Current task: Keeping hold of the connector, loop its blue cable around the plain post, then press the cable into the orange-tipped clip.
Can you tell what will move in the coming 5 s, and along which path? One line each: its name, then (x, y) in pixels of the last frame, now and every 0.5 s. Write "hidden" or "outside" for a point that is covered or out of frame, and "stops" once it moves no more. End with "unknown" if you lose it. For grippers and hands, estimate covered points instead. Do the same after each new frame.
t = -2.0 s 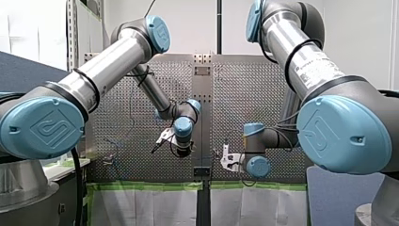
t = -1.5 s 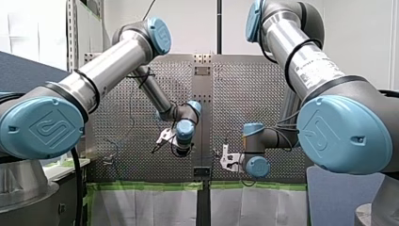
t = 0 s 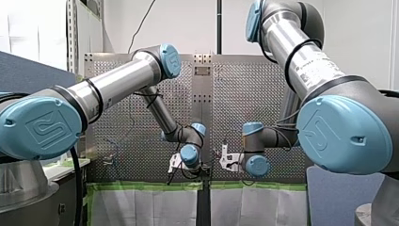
blue cable with connector: (186, 152) (186, 152) (186, 152) (186, 152) (186, 151) (188, 151) (190, 149) (191, 148) stops
robot's left gripper: (198, 171) (205, 169) (207, 171) (205, 171) (202, 161) (197, 165) (200, 163) (201, 161) (200, 154) (199, 148) (199, 146)
robot's right gripper: (239, 160) (239, 160) (239, 160) (239, 160) (241, 160) (247, 157) (253, 155) (256, 152) (257, 154) (257, 147) (257, 145)

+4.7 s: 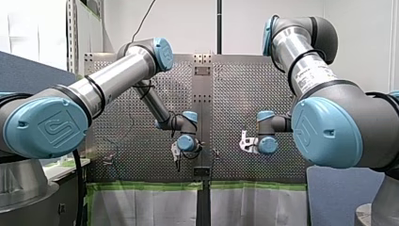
robot's left gripper: (199, 147) (199, 146) (198, 147) (199, 152) (199, 151) (204, 151) (206, 160) (204, 169) (201, 169) (202, 164) (216, 154)
robot's right gripper: (258, 146) (256, 147) (254, 149) (254, 149) (253, 150) (252, 152) stops

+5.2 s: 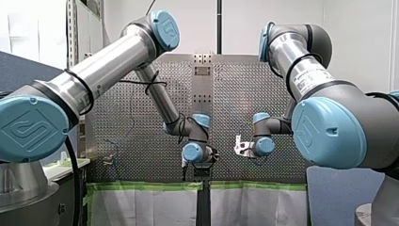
robot's left gripper: (215, 156) (213, 156) (212, 157) (211, 158) (210, 158) (202, 159) (205, 164) (200, 169) (199, 164) (194, 150) (197, 122)
robot's right gripper: (251, 153) (250, 153) (250, 153) (250, 153) (250, 153) (252, 160) (249, 161) (247, 157) (241, 149) (243, 150) (247, 158)

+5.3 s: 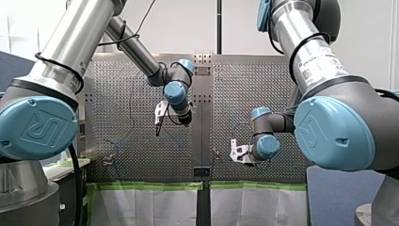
robot's left gripper: (188, 121) (191, 128) (191, 128) (195, 129) (196, 122) (193, 130) (189, 132) (196, 135) (198, 149) (200, 162) (203, 167)

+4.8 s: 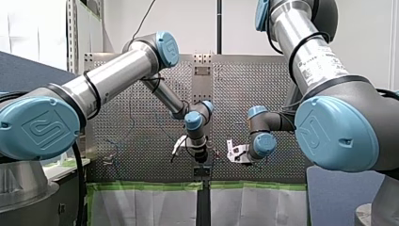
blue cable with connector: (188, 154) (189, 155) (190, 157) (191, 159) (190, 160) (190, 159) (190, 156) (192, 151) (194, 148) stops
robot's left gripper: (203, 163) (203, 179) (202, 183) (203, 196) (204, 195) (196, 199) (193, 188) (193, 174) (200, 161) (204, 156) (205, 159)
robot's right gripper: (246, 160) (246, 160) (246, 160) (245, 159) (244, 159) (244, 159) (246, 159) (251, 155) (256, 153) stops

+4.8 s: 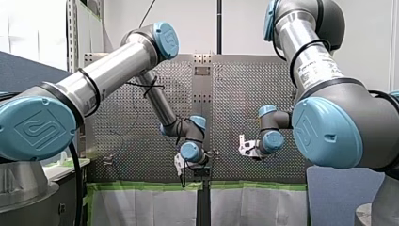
robot's left gripper: (205, 159) (205, 156) (205, 156) (202, 156) (202, 157) (201, 152) (199, 149) (197, 148) (199, 149) (200, 151) (203, 157)
robot's right gripper: (257, 155) (258, 154) (258, 160) (258, 159) (259, 158) (262, 154) (264, 150) (265, 153) (265, 150) stops

